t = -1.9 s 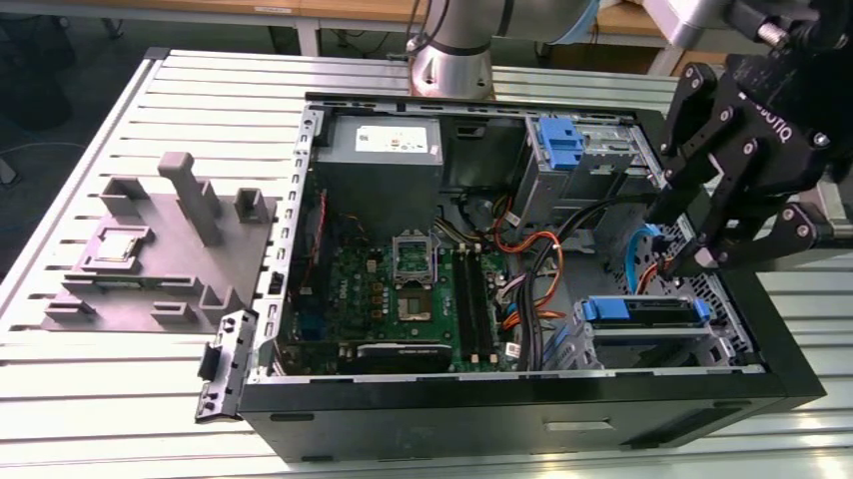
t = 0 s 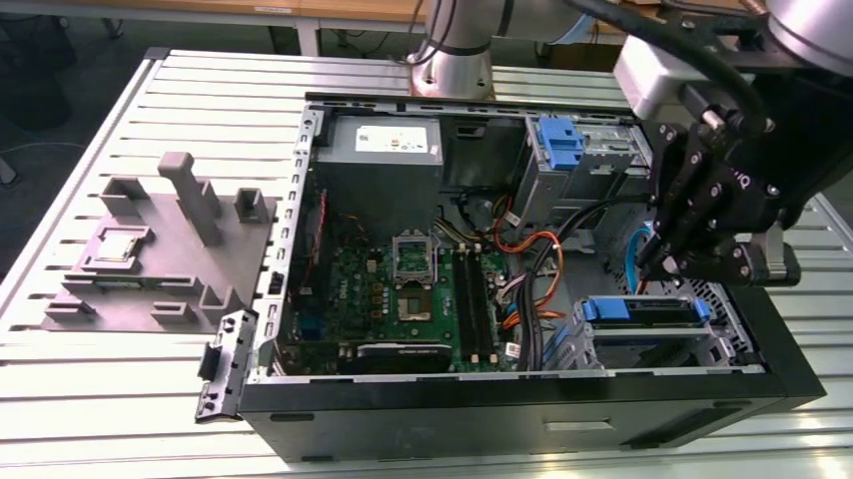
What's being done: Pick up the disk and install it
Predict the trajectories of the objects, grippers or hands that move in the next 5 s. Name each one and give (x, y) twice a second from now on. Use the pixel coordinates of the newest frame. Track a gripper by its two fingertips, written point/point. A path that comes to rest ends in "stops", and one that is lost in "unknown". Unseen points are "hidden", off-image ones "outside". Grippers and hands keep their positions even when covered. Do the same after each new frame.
gripper: (651, 265)/(655, 275) (647, 276)/(647, 277) (642, 283)/(642, 283) (637, 289)/(638, 289) stops

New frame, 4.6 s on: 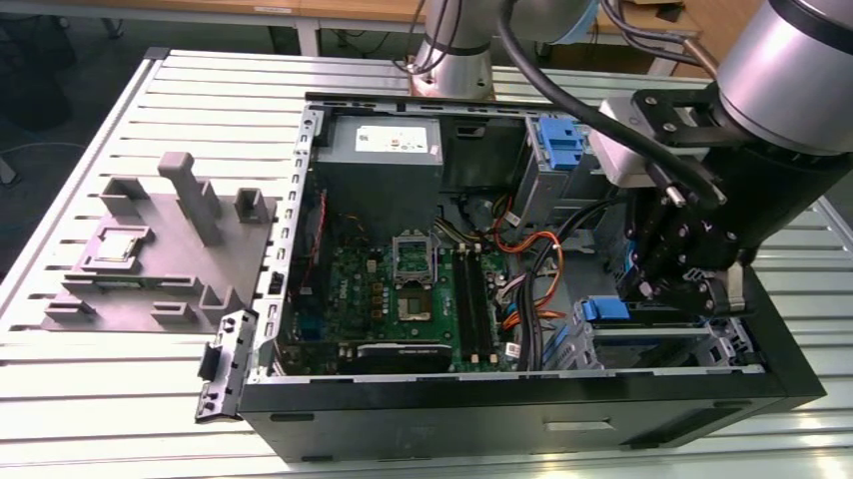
gripper: (634, 294)/(634, 294) (638, 293)/(638, 293) (650, 289)/(650, 290) (662, 285)/(662, 285) (670, 281)/(670, 281) (671, 281)/(671, 281) (671, 280)/(671, 281) (670, 280)/(670, 280) (671, 280)/(671, 280) (677, 277)/(677, 277) (680, 273)/(680, 273)

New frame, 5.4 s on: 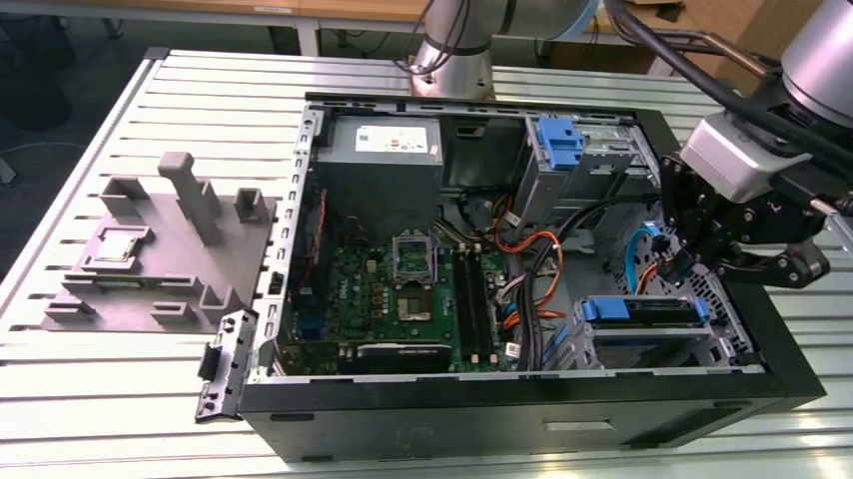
gripper: (680, 273)/(680, 273) (681, 272)/(681, 273) (693, 272)/(693, 272) (698, 270)/(698, 271) (698, 269)/(698, 270) (698, 269)/(698, 270) (698, 269)/(698, 270) (699, 269)/(699, 269) (704, 267)/(704, 267) stops

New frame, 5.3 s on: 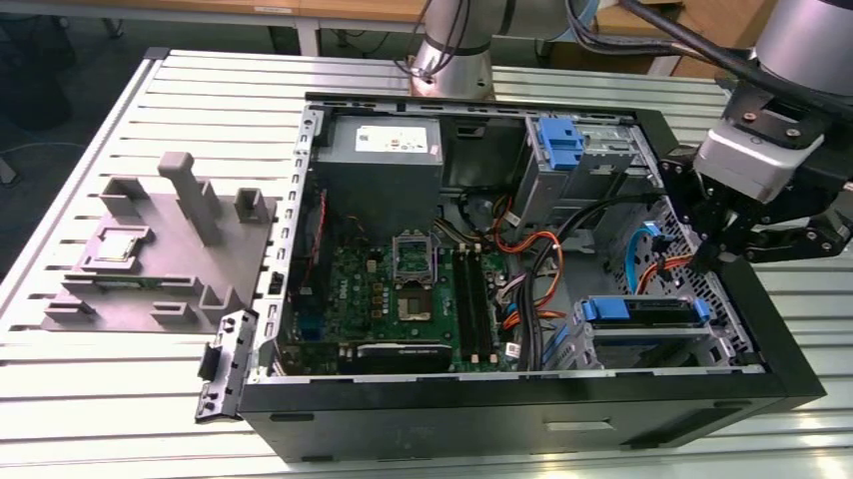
gripper: (706, 264)/(707, 264) (706, 262)/(707, 262) (707, 261)/(707, 261) (711, 258)/(712, 258) (716, 253)/(716, 253) (713, 246)/(728, 253) stops

